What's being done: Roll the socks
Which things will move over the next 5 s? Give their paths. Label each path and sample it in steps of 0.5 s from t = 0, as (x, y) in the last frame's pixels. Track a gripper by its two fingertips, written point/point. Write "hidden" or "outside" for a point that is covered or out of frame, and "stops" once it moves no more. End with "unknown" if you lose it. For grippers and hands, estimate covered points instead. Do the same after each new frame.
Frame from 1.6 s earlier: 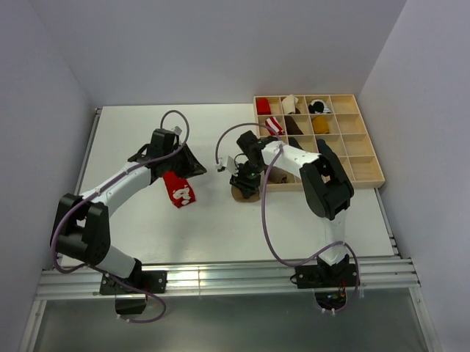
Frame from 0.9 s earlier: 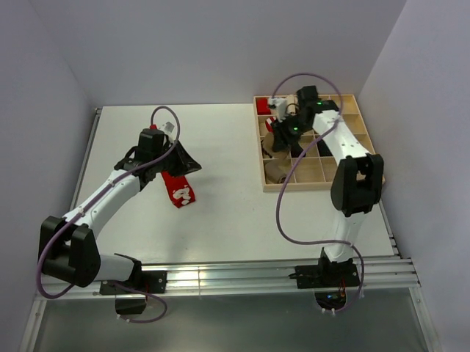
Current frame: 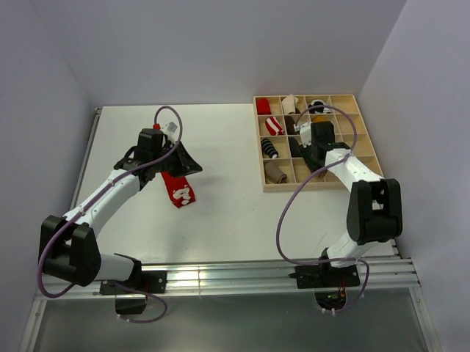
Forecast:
rolled brown sock: (316, 166) (312, 169) (309, 172) (309, 172) (309, 172) (308, 172) (306, 172) stops
red sock with white pattern: (176, 181) (176, 181) (176, 181) (176, 181) (176, 181) (176, 181) (176, 181) (176, 181) (187, 179) (206, 180) (215, 185)
robot's left gripper: (199, 169)/(201, 168) (200, 171)/(201, 170) (200, 172)/(202, 171) (201, 173)/(203, 172) (201, 173)/(203, 172) (198, 173)/(201, 171) (192, 173)/(196, 171) (185, 174)/(189, 172) (184, 185)/(185, 185) (219, 188)/(220, 187) (216, 192)/(221, 190)
robot's right gripper: (313, 166)/(320, 162) (304, 175)/(310, 171) (300, 177)/(307, 173) (300, 177)/(306, 174) (297, 180)/(308, 175) (298, 180)/(309, 175) (302, 180)/(314, 175) (301, 178)/(313, 172) (301, 176)/(313, 170) (300, 175)/(312, 168) (284, 175)/(293, 164)

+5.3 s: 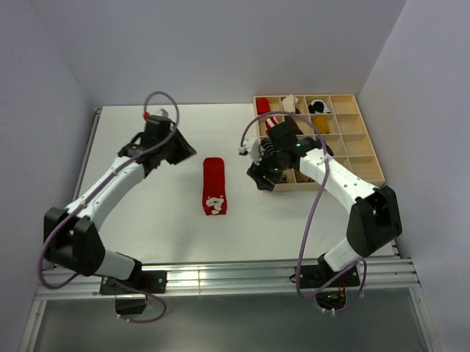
red sock with white pattern: (214, 186) (214, 186) (214, 186) (214, 186) (215, 185) (221, 188) (223, 193) (224, 193) (224, 192) (224, 192) (222, 197)
robot's left gripper: (191, 155)/(196, 152) (161, 133)/(166, 129) (162, 135)/(167, 131) (165, 144)/(170, 141) (169, 158)/(172, 157) (194, 184)/(196, 183) (218, 199)/(223, 199) (222, 208)/(227, 209) (221, 211)/(226, 212) (225, 211)/(225, 211) (225, 213)/(225, 213)
robot's right gripper: (259, 188)/(264, 175) (233, 213)/(233, 200) (226, 217)/(226, 205) (220, 215)/(220, 205) (221, 210)/(221, 206) (228, 212)/(229, 211) (230, 219)/(230, 218) (231, 217)/(232, 217) (232, 215)/(232, 215) (234, 214)/(234, 214) (237, 203)/(240, 199)

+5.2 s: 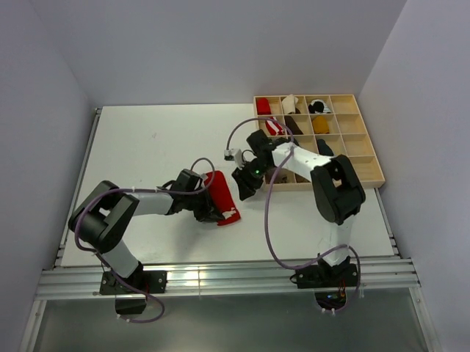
red sock with white pattern: (222, 198) (218, 204) (215, 203) (215, 202) (215, 203) (215, 204) (215, 206) (216, 203) (217, 199) stops
robot's left gripper: (224, 219)/(224, 219) (221, 227)/(221, 227) (217, 223)/(217, 223) (217, 224)/(217, 224) (216, 224)/(216, 224) (212, 225)/(213, 224) (198, 214)/(202, 211) (186, 201)/(189, 199) (203, 206)/(209, 205) (213, 208)/(219, 209) (213, 214)/(219, 215)
robot's right gripper: (241, 199)/(244, 194) (241, 220)/(240, 210) (231, 236)/(228, 228) (227, 230)/(224, 223) (224, 227)/(221, 221) (221, 225)/(220, 224) (222, 228)/(222, 227) (222, 223)/(222, 223) stops

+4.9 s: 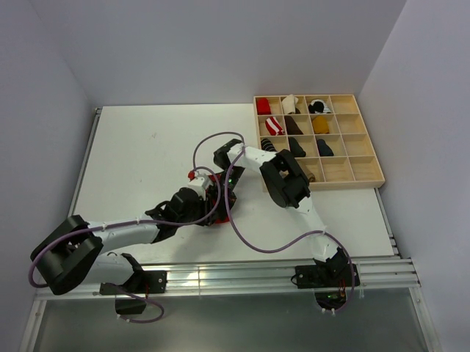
red sock with white pattern: (217, 199) (217, 199) (220, 200) (216, 201) (220, 206) (220, 207) (220, 207) (219, 207) (222, 206) (227, 205) (229, 205)
robot's left gripper: (213, 213)/(219, 214) (215, 214)/(217, 214) (218, 214)/(218, 214) (213, 216)/(214, 216) (218, 224)/(218, 224) (218, 224)/(218, 224) (217, 224)/(218, 224) (218, 224)/(218, 224) (218, 216)/(221, 213) (206, 209)/(209, 206) (216, 195)/(223, 195)
robot's right gripper: (221, 220)/(221, 220) (222, 219)/(222, 219) (226, 219)/(228, 214) (239, 199)/(242, 190) (236, 229)/(234, 218) (228, 236)/(225, 226) (224, 229)/(223, 223) (225, 225)/(224, 223) (232, 219)/(232, 218) stops

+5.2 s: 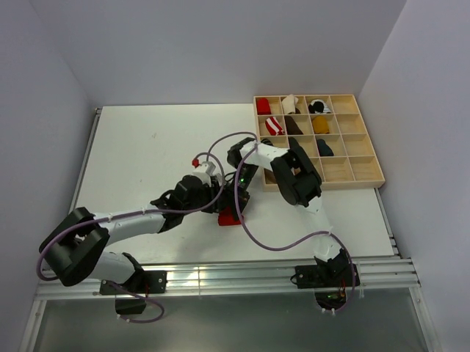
robot's left gripper: (223, 200)/(230, 201) (226, 211)/(232, 212) (229, 214)/(231, 215) (234, 213)/(234, 213) (231, 213)/(231, 213) (229, 214)/(229, 214) (226, 217)/(226, 217) stops
robot's right gripper: (235, 220)/(235, 220) (235, 219)/(235, 219) (236, 218)/(236, 218) (238, 217)/(241, 215) (241, 209)/(245, 205) (245, 200)/(249, 194) (255, 206)/(257, 195) (238, 227)/(234, 214) (236, 227)/(232, 215) (237, 223)/(236, 222) (242, 221)/(242, 220)

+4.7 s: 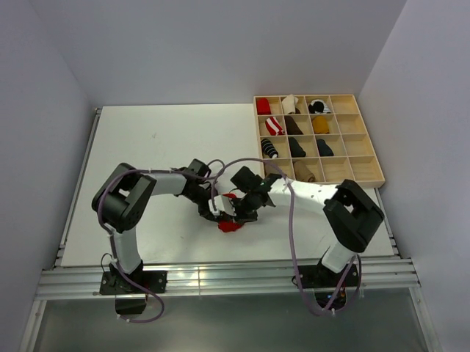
red sock with white pattern: (231, 213) (235, 211) (236, 211) (237, 211) (237, 211) (238, 212) (240, 212) (243, 212) (245, 210) (244, 209) (236, 206)
robot's left gripper: (226, 222)/(228, 221) (224, 215)/(225, 214) (220, 203)/(226, 202) (224, 212)/(231, 214) (230, 214)/(237, 217) (234, 215)/(240, 217) (240, 217)/(240, 217) (244, 215)/(244, 215) (243, 214)/(243, 214) (243, 212)/(243, 212) (234, 210)/(234, 210)
robot's right gripper: (239, 223)/(239, 222) (243, 221)/(243, 220) (243, 220)/(243, 220) (244, 221)/(244, 220) (244, 221)/(244, 220) (245, 221)/(245, 221) (244, 219)/(247, 216) (242, 209)/(246, 204) (246, 201)/(251, 195) (243, 185)/(248, 178) (261, 187)/(266, 179)

